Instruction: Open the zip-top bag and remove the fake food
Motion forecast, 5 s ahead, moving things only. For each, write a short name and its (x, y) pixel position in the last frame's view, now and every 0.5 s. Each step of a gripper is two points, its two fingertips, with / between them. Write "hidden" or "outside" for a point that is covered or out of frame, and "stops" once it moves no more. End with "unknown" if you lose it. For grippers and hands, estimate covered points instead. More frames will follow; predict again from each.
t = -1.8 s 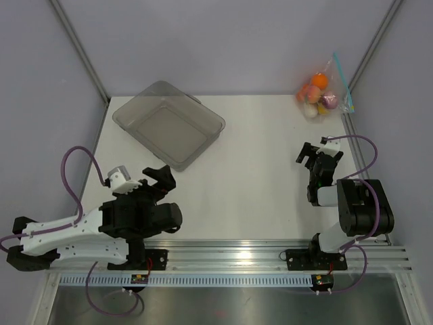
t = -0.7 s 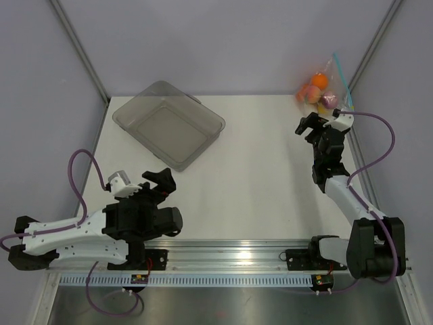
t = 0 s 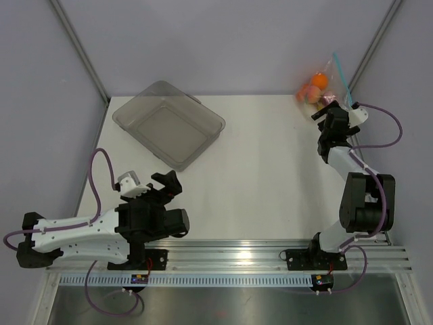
clear zip-top bag of fake food: (325, 90) (325, 90) (324, 90) (323, 91) (322, 92) (318, 94) (306, 102) (294, 110) (290, 111) (276, 120) (259, 137)
robot's left gripper: (151, 183)/(172, 171) (150, 183)/(172, 171) (148, 184)/(169, 172) (147, 185)/(168, 173) (148, 186)/(170, 175) (149, 183)/(172, 171) (157, 165)/(175, 150) (167, 151)/(182, 137) (173, 157)/(179, 143) (186, 130)/(200, 116) (191, 132)/(209, 125)
robot's right gripper: (322, 113)/(336, 129) (332, 101)/(345, 118) (334, 98)/(345, 114) (341, 100)/(345, 106) (339, 103)/(339, 103) (334, 103)/(334, 103) (321, 104)/(321, 104) (307, 113)/(307, 113) (304, 116)/(304, 116) (286, 117)/(286, 117) (272, 129)/(272, 129)

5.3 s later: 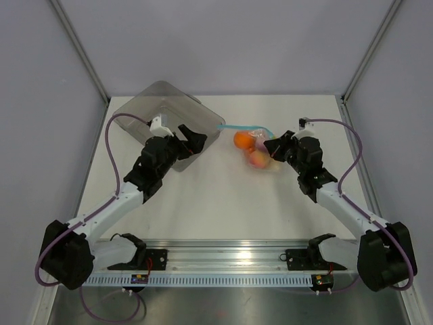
clear zip-top bag of fake food: (253, 146) (247, 155) (243, 155) (242, 155) (241, 157) (241, 159) (241, 159) (241, 159) (241, 159) (238, 159) (236, 159)
robot's left gripper: (187, 142)/(205, 136) (195, 154)/(213, 150) (204, 153)/(224, 163) (211, 154)/(230, 170) (205, 145)/(226, 159) (218, 150)/(234, 166) (223, 153)/(235, 165) (229, 159)/(231, 162) (230, 161)/(230, 161) (226, 156)/(226, 156) (222, 155)/(222, 155)
robot's right gripper: (266, 142)/(266, 142) (255, 163)/(255, 163) (246, 165)/(246, 165) (246, 165)/(246, 165) (246, 164)/(246, 164) (245, 165)/(245, 165) (245, 165)/(245, 165) (245, 166)/(245, 166) (243, 166)/(246, 165) (244, 159)/(255, 156) (242, 163)/(254, 155)

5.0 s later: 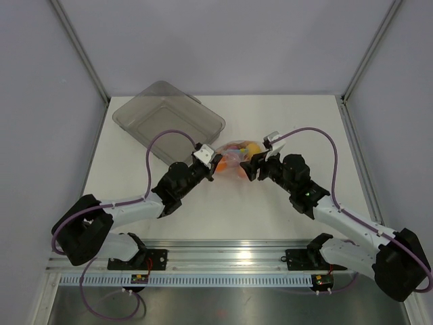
clear zip-top bag of fake food: (236, 159) (235, 159) (235, 160) (236, 160) (237, 163) (236, 164) (235, 164) (236, 164) (234, 164) (233, 164) (229, 167)
robot's left gripper: (222, 155)/(222, 155) (222, 156)/(222, 156) (223, 159)/(223, 159) (224, 160)/(224, 160) (224, 159)/(226, 160) (224, 159)/(225, 160) (221, 157)/(222, 158) (220, 157)/(222, 158) (210, 152)/(225, 164) (217, 155)/(230, 173) (218, 155)/(232, 176)
robot's right gripper: (241, 163)/(253, 156) (238, 161)/(248, 154) (241, 157)/(245, 155) (243, 156)/(243, 156) (243, 157)/(244, 157) (240, 160)/(246, 155) (241, 162)/(247, 157) (243, 162)/(243, 162) (243, 162)/(243, 162) (242, 165)/(242, 165) (235, 172)/(235, 172)

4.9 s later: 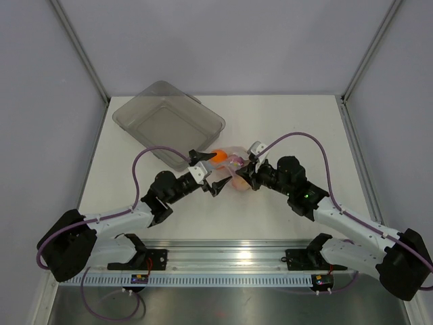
robot's left gripper: (218, 155)/(232, 176) (218, 154)/(232, 177) (223, 156)/(234, 181) (225, 160)/(233, 186) (227, 162)/(234, 188) (233, 171)/(235, 187) (234, 176)/(235, 185) (234, 177)/(234, 181) (229, 170)/(230, 174) (225, 160)/(230, 175) (227, 164)/(231, 179)
robot's right gripper: (236, 171)/(236, 171) (233, 174)/(233, 174) (234, 174)/(234, 174) (234, 176)/(234, 176) (232, 180)/(232, 180) stops

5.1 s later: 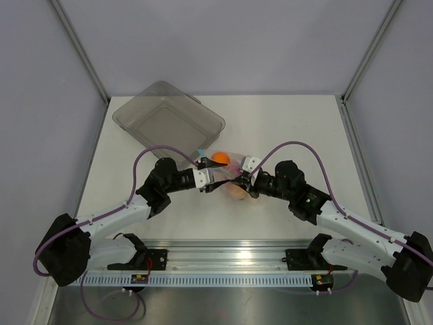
clear zip-top bag of fake food: (227, 172) (226, 172) (226, 172) (225, 172) (226, 173) (227, 174) (234, 177) (239, 178) (243, 178) (247, 177) (251, 175)
robot's left gripper: (228, 166)/(231, 180) (229, 169)/(232, 182) (230, 173)/(231, 182) (230, 173)/(231, 182) (230, 176)/(231, 178) (230, 174)/(231, 176) (230, 172)/(230, 173) (226, 166)/(226, 167) (221, 163)/(221, 164) (215, 160)/(216, 161) (210, 157)/(211, 158)
robot's right gripper: (231, 180)/(231, 180) (231, 181)/(231, 181) (231, 181)/(231, 181) (231, 181)/(231, 181) (230, 182)/(230, 182) (234, 180)/(234, 180) (242, 176)/(242, 176) (252, 170)/(252, 170) (262, 165)/(262, 165) (271, 162)/(271, 162) (275, 161)/(275, 161)

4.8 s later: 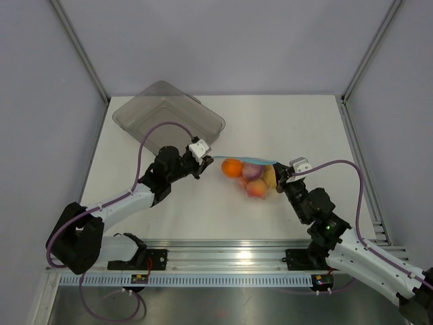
robot's left gripper: (212, 158)/(212, 159) (202, 152)/(205, 155) (196, 145)/(213, 160) (203, 144)/(218, 159) (204, 142)/(219, 151) (205, 150)/(216, 146) (215, 160)/(226, 149) (229, 172)/(236, 165) (230, 167)/(238, 159) (235, 163)/(242, 156) (241, 161)/(241, 161)

